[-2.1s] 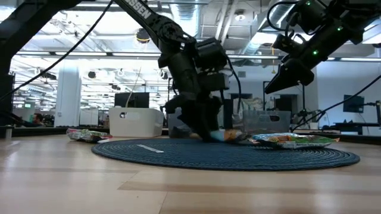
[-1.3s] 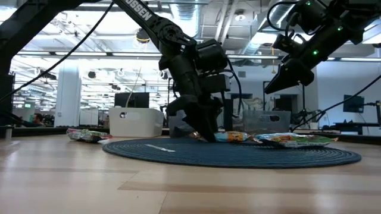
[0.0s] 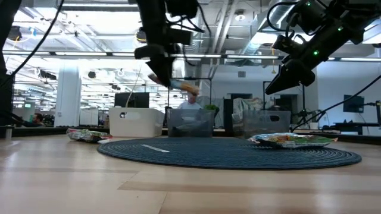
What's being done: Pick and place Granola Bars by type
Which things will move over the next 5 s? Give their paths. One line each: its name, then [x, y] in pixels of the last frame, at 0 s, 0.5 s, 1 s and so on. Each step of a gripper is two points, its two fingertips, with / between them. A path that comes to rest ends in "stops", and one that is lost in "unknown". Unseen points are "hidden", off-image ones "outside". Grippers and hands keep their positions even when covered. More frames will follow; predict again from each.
orange and blue granola bar: [175, 84] [155, 89] hidden hidden hidden hidden hidden hidden hidden hidden hidden
robot's left gripper: [171, 87]/[168, 88] [139, 95]/[141, 97] [134, 109]/[136, 111] [135, 105]/[138, 109] [175, 95]/[175, 96] [170, 95]/[164, 96] [124, 109]/[115, 109] [133, 47]/[127, 47] [111, 38]/[106, 38] [104, 40]/[99, 40] [104, 40]/[99, 41]
robot's right gripper: [267, 94]/[266, 92] [267, 94]/[266, 92] [266, 93]/[266, 91] [266, 93]/[266, 91] [266, 93]/[266, 91] [268, 90]/[264, 90] [261, 79]/[257, 79] [208, 45]/[204, 46] [130, 72]/[131, 75] [94, 95]/[97, 97] [93, 96]/[100, 100]

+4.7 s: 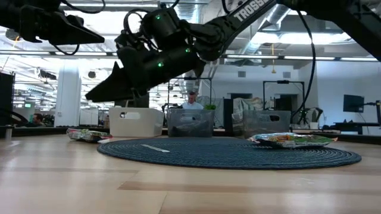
pink and green granola bar: [89, 136] [89, 136] [89, 136] [89, 136] [89, 136] [84, 135] [84, 135] [87, 135] [88, 134] [90, 131] [119, 118]
robot's right gripper: [90, 98]/[94, 100] [90, 94]/[98, 97] [82, 111]/[93, 112] [85, 120]/[95, 121] [89, 126]/[99, 126] [93, 137]/[103, 135] [97, 137]/[102, 135] [103, 136]/[106, 135] [104, 137]/[106, 136] [106, 131]/[108, 130] [127, 114]/[128, 114]

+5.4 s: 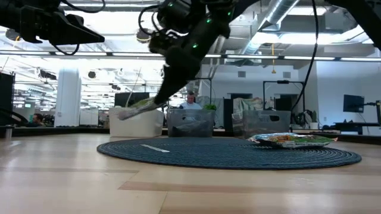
pink and green granola bar: [142, 108] [174, 104] [223, 92] [254, 95] [259, 114] [261, 123] [261, 127] stops
robot's left gripper: [104, 40]/[99, 41] [104, 40]/[99, 41] [105, 40]/[99, 40] [105, 39]/[100, 39] [105, 39]/[100, 39] [107, 40]/[102, 39] [112, 40]/[107, 40] [126, 29]/[119, 27] [172, 41]/[169, 44] [238, 77]/[239, 75] [274, 105]/[275, 103]
robot's right gripper: [156, 102]/[156, 102] [188, 97]/[188, 98] [241, 82]/[243, 82] [258, 93]/[261, 93] [259, 111]/[262, 110] [260, 114]/[263, 113] [255, 106]/[264, 103] [250, 90]/[253, 86] [258, 70]/[255, 68] [286, 46]/[282, 47] [305, 39]/[299, 41]

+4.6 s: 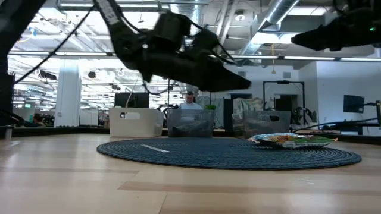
light blue granola bar: [280, 138] [280, 138] [280, 138] [281, 138] [282, 138] [283, 135] [280, 129] [267, 124] [234, 111] [197, 96] [159, 81]
robot's left gripper: [248, 84]/[249, 82] [275, 108]/[276, 107] [268, 126]/[274, 125] [263, 138]/[270, 138] [260, 142]/[265, 143] [260, 139]/[264, 141] [262, 133]/[265, 135] [252, 125]/[255, 127] [242, 109]/[245, 111] [202, 100]/[204, 102] [143, 79]/[147, 82]
robot's right gripper: [292, 41]/[288, 42] [305, 40]/[299, 42] [305, 39]/[299, 41] [305, 39]/[299, 41] [305, 39]/[299, 41] [304, 39]/[299, 41] [304, 40]/[299, 42] [305, 41]/[299, 43] [304, 40]/[299, 42] [304, 38]/[299, 40] [304, 36]/[299, 38]

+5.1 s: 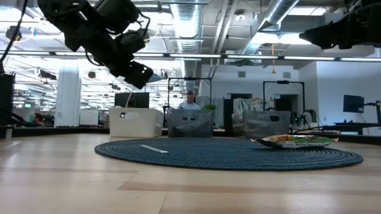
green and orange granola bar: [295, 141] [295, 141] [295, 141] [295, 141] [295, 141] [295, 141] [293, 141] [292, 141] [289, 140] [240, 102] [193, 119]
robot's left gripper: [138, 79]/[143, 82] [137, 93]/[142, 96] [135, 99]/[142, 102] [144, 94]/[151, 98] [170, 82]/[172, 87] [174, 84]/[172, 88] [174, 84]/[172, 88] [174, 84]/[172, 88] [174, 84]/[172, 88] [174, 84]/[172, 89] [160, 87]/[158, 92]
robot's right gripper: [304, 35]/[299, 38] [304, 35]/[299, 37] [304, 35]/[299, 37] [304, 38]/[299, 40] [300, 46]/[291, 51] [302, 72]/[288, 77] [294, 114]/[281, 117] [291, 144]/[279, 145] [281, 140]/[275, 140] [240, 104]/[237, 104] [183, 122]/[182, 122]

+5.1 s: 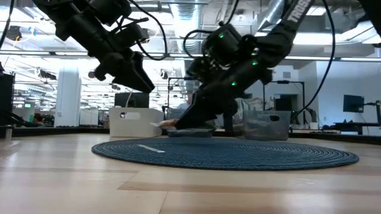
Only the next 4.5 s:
green and orange granola bar: [184, 125] [180, 134] [178, 135] [178, 135] [178, 135] [178, 134] [178, 133] [179, 135] [183, 119] [168, 92]
robot's left gripper: [155, 89]/[152, 92] [151, 96]/[146, 97] [170, 106]/[166, 108] [180, 110]/[179, 111] [188, 119]/[188, 119] [191, 141]/[191, 142] [190, 142]/[190, 143] [191, 142]/[190, 143] [195, 127]/[195, 128] [182, 92]/[185, 93]
robot's right gripper: [178, 126]/[177, 126] [172, 129]/[172, 128] [181, 106]/[178, 105] [214, 67]/[211, 69] [243, 41]/[239, 44] [247, 40]/[242, 43] [247, 42]/[242, 45] [247, 42]/[242, 46] [247, 43]/[242, 46] [248, 46]/[243, 50]

